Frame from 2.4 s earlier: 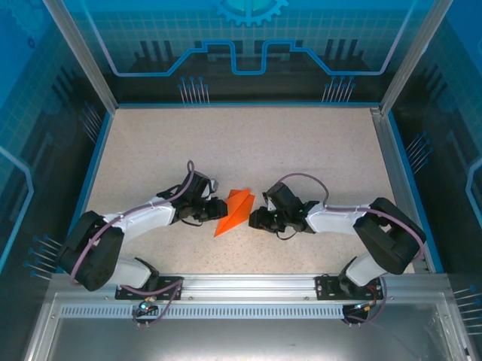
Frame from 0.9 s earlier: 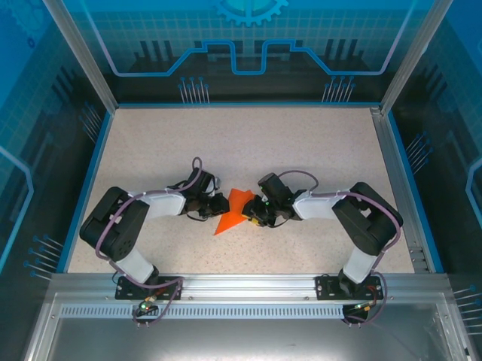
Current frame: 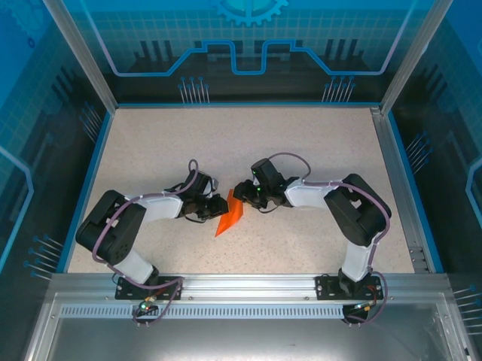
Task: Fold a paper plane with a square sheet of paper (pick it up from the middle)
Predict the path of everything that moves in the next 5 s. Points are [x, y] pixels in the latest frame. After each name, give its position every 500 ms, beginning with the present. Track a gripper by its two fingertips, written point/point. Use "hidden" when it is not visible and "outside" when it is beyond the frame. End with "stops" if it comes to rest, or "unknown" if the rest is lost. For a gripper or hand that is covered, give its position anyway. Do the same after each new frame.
orange folded paper: [231, 210] [230, 210] [227, 208] [225, 206] [224, 206] [223, 205] [223, 204] [229, 201] [246, 200] [263, 199] [262, 202]
robot's left gripper: [224, 212]/[227, 211] [224, 212]/[227, 211] [218, 213]/[221, 211] [216, 212]/[219, 210] [215, 211]/[218, 209] [213, 210]/[216, 208] [214, 210]/[216, 208] [205, 203]/[212, 200] [193, 202]/[204, 198] [189, 199]/[201, 191] [181, 203]/[196, 193]
robot's right gripper: [235, 196]/[243, 200] [227, 195]/[237, 200] [225, 203]/[235, 207] [223, 211]/[233, 216] [221, 214]/[231, 219] [219, 207]/[226, 211] [221, 202]/[222, 203] [230, 195]/[230, 195] [274, 184]/[274, 184] [272, 191]/[272, 191] [261, 199]/[262, 198]

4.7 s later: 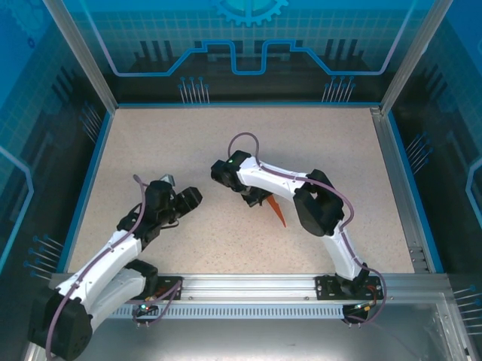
orange folded paper: [270, 199] [257, 205] [247, 211] [246, 211] [246, 211] [253, 209] stops
robot's left gripper: [184, 203]/[198, 194] [181, 204]/[197, 193] [185, 204]/[204, 193] [199, 211]/[217, 200] [209, 205]/[227, 195] [213, 205]/[231, 196] [221, 209]/[238, 201] [225, 211]/[239, 204] [228, 214]/[243, 207] [235, 215]/[249, 209] [247, 212]/[256, 208]
robot's right gripper: [269, 195]/[269, 195] [252, 205]/[255, 203] [231, 210]/[248, 204] [248, 196]/[263, 197] [242, 201]/[251, 202] [258, 200]/[261, 201] [266, 195]/[272, 197] [259, 216]/[259, 216] [263, 218]/[263, 218] stops

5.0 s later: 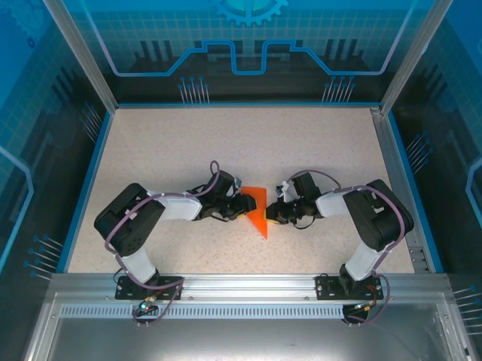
robot's left gripper: [247, 212]/[256, 208] [252, 209]/[252, 209] [251, 206]/[251, 206] [251, 206]/[251, 205] [251, 207]/[251, 206] [250, 206]/[251, 206] [250, 206]/[250, 206] [244, 204]/[251, 200] [227, 202]/[240, 194] [235, 205]/[250, 197] [241, 205]/[252, 198]
robot's right gripper: [264, 218]/[265, 218] [264, 216]/[267, 217] [267, 221]/[274, 217] [259, 229]/[270, 221] [254, 225]/[261, 218] [257, 224]/[261, 219] stops

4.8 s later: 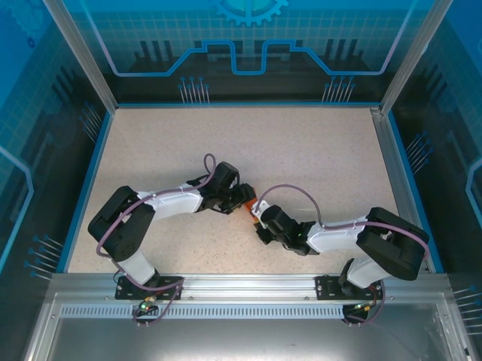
robot's left gripper: [240, 205]/[252, 198] [243, 202]/[248, 198] [245, 201]/[245, 201] [245, 202]/[245, 201] [244, 202]/[246, 200] [228, 202]/[241, 192] [222, 207]/[235, 198] [229, 207]/[241, 198] [233, 206]/[247, 196] [230, 208]/[243, 197] [233, 205]/[236, 203]

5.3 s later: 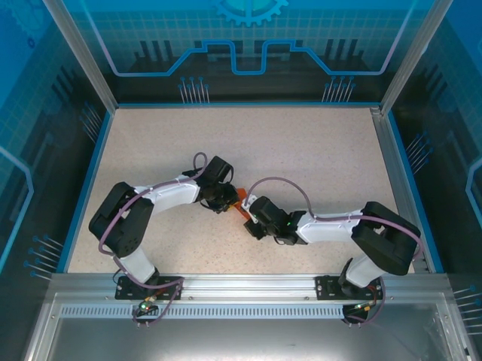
robot's left gripper: [234, 205]/[236, 203] [234, 205]/[236, 203] [234, 204]/[236, 203] [234, 205]/[235, 204] [224, 203]/[236, 194] [220, 204]/[234, 194] [232, 204]/[243, 196] [239, 200]/[249, 193] [243, 200]/[252, 193] stops

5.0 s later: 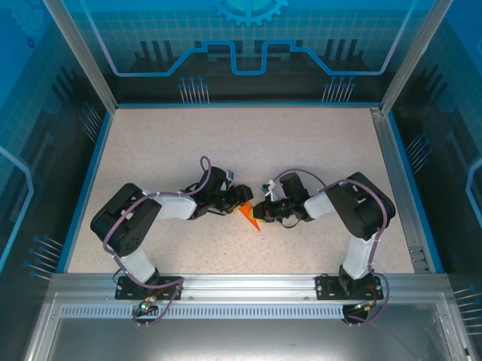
robot's left gripper: [243, 203]/[253, 197] [241, 195]/[252, 191] [235, 197]/[248, 193] [236, 197]/[248, 192] [242, 199]/[254, 194] stops
robot's right gripper: [250, 217]/[250, 217] [250, 217]/[250, 217] [250, 216]/[250, 216] [250, 216]/[250, 216] [250, 216]/[250, 216] [250, 216]/[250, 216] [250, 216]/[250, 216] [251, 216]/[252, 216] [254, 216]/[255, 216] [257, 218]/[257, 218] [259, 220]/[260, 220]

